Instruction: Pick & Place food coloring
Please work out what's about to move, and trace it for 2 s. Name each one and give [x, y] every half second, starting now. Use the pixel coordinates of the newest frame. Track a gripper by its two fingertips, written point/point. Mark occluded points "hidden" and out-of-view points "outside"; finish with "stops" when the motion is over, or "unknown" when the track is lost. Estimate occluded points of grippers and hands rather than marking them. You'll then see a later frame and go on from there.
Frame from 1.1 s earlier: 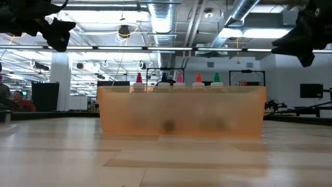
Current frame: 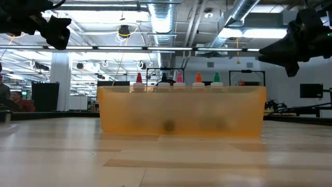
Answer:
robot's left gripper: [70, 20]/[53, 6] [74, 33]/[61, 19] [65, 58]/[52, 46] [51, 79]/[37, 69] [51, 79]/[38, 69]

